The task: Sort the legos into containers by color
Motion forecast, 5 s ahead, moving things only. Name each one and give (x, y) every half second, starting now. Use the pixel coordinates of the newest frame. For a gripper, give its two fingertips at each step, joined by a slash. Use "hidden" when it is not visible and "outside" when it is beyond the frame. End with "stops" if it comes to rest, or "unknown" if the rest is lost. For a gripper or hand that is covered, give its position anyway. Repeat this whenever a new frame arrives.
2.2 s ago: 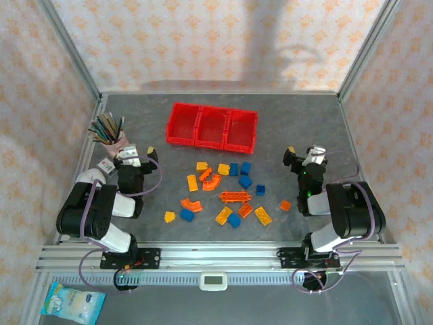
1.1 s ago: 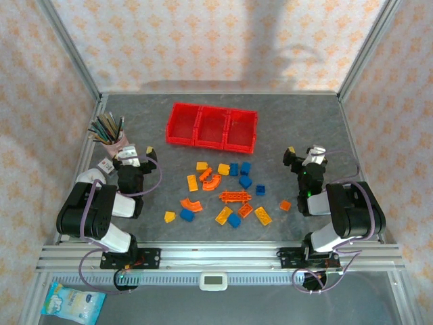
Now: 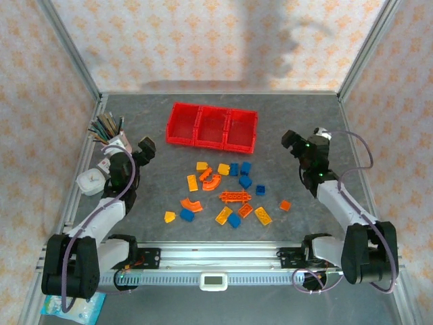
yellow square brick: (202, 167) (202, 167) (202, 167) (202, 167) (202, 167) hidden hidden hidden (185, 121) stops
robot's left gripper: (127, 149)/(146, 138) (158, 162)/(176, 153) (188, 159)/(207, 157) (194, 162)/(209, 163) (196, 164)/(207, 165) (195, 158)/(204, 158) (177, 121)/(186, 118) (178, 115)/(189, 112) (178, 116)/(192, 112) (207, 149)/(224, 149) (215, 161)/(231, 164)
robot's right gripper: (290, 134)/(308, 146) (252, 152)/(273, 159) (238, 160)/(258, 167) (235, 160)/(255, 166) (235, 161)/(255, 167) (232, 155)/(252, 160) (218, 148)/(238, 153) (214, 136)/(234, 141) (223, 140)/(243, 146) (243, 163)/(263, 170) (248, 169)/(267, 177)

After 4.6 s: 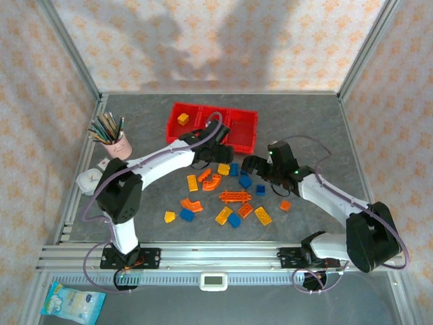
yellow square brick: (224, 169) (224, 169) (221, 171) (219, 172) (218, 171) (217, 171) (215, 167) (205, 153) (189, 118) (188, 115) (191, 120)
robot's left gripper: (211, 153)/(228, 154) (216, 161)/(231, 164) (219, 160)/(231, 163) (214, 164)/(227, 167) (213, 165)/(225, 168) (214, 165)/(223, 167) (211, 160)/(220, 161) (204, 150)/(213, 150) (177, 107)/(186, 104) (180, 112)/(192, 107) (174, 127)/(188, 123)
robot's right gripper: (245, 165)/(265, 173) (248, 169)/(267, 177) (248, 170)/(267, 178) (248, 170)/(267, 178) (248, 170)/(267, 178) (248, 170)/(267, 178) (247, 168)/(266, 176) (243, 160)/(262, 167) (230, 149)/(249, 155) (228, 143)/(248, 149) (228, 151)/(249, 155)

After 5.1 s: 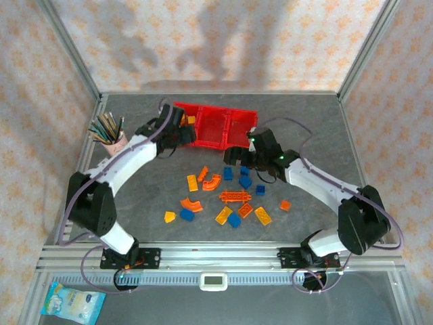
long yellow brick: (192, 183) hidden hidden hidden hidden hidden hidden (182, 131) stops
robot's left gripper: (175, 137)/(190, 134) (176, 178)/(191, 176) (181, 182)/(197, 180) (183, 186)/(197, 184) (184, 185)/(193, 184) (178, 156)/(187, 154) (176, 115)/(185, 112) (170, 122)/(183, 120) (158, 178)/(174, 175) (157, 209)/(174, 205) (161, 216)/(176, 212)
robot's right gripper: (227, 157)/(248, 160) (227, 176)/(247, 178) (227, 175)/(248, 178) (228, 175)/(249, 178) (228, 175)/(249, 177) (224, 161)/(244, 164) (228, 147)/(248, 153) (225, 144)/(245, 149) (214, 176)/(235, 175) (210, 190)/(231, 188) (208, 192)/(229, 189)

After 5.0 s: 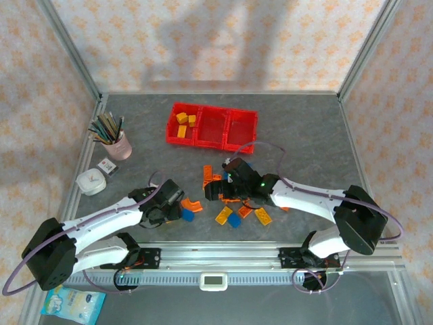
small rounded yellow brick: (170, 217) (171, 217) hidden hidden (179, 124) stops
robot's left gripper: (161, 216)/(176, 213) (167, 214)/(176, 211) (166, 201)/(174, 199) (167, 136)/(175, 133) (178, 109)/(187, 106) (173, 110)/(187, 106) (176, 138)/(192, 135) (192, 184)/(208, 183) (204, 207)/(220, 209) (211, 216)/(224, 219) (213, 218)/(228, 223)
robot's right gripper: (208, 192)/(229, 189) (208, 191)/(229, 189) (208, 182)/(229, 181) (217, 149)/(237, 153) (223, 140)/(243, 146) (222, 138)/(243, 144) (229, 155)/(250, 159) (232, 185)/(253, 186) (239, 189)/(260, 191) (243, 188)/(264, 192) (244, 188)/(264, 192)

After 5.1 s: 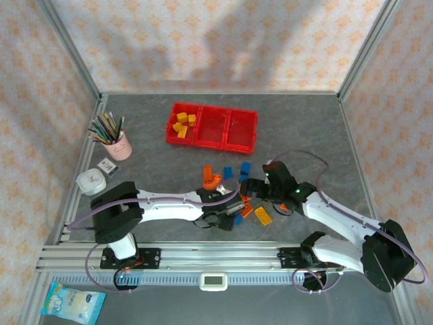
robot's left gripper: (214, 217)/(229, 222) (218, 216)/(228, 219) (213, 205)/(222, 208) (188, 137)/(196, 136) (184, 118)/(192, 116) (178, 119)/(191, 115) (200, 155)/(216, 152) (241, 208)/(258, 206) (259, 218)/(278, 216) (254, 215)/(274, 212) (255, 211)/(270, 210)
robot's right gripper: (244, 188)/(264, 192) (244, 188)/(265, 192) (241, 179)/(262, 184) (235, 159)/(255, 165) (233, 154)/(254, 160) (236, 149)/(257, 156) (253, 160)/(274, 168) (270, 178)/(290, 189) (279, 173)/(297, 187) (281, 171)/(299, 185) (281, 170)/(299, 184)

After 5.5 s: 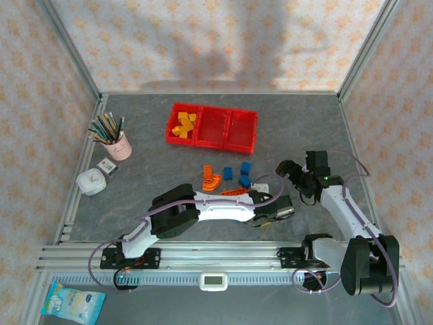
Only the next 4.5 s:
long yellow brick: (264, 217) (263, 217) (247, 197) (217, 160) (197, 130) (189, 118) stops
robot's left gripper: (256, 211)/(266, 210) (256, 211)/(264, 210) (252, 202)/(259, 202) (188, 140)/(196, 138) (178, 110)/(185, 108) (176, 109)/(189, 106) (182, 140)/(198, 138) (196, 165)/(213, 163) (200, 168)/(215, 165) (201, 171)/(212, 170)
robot's right gripper: (281, 171)/(298, 184) (280, 171)/(297, 184) (277, 163)/(294, 176) (242, 161)/(261, 168) (228, 146)/(248, 154) (229, 143)/(249, 150) (233, 163)/(253, 168) stops

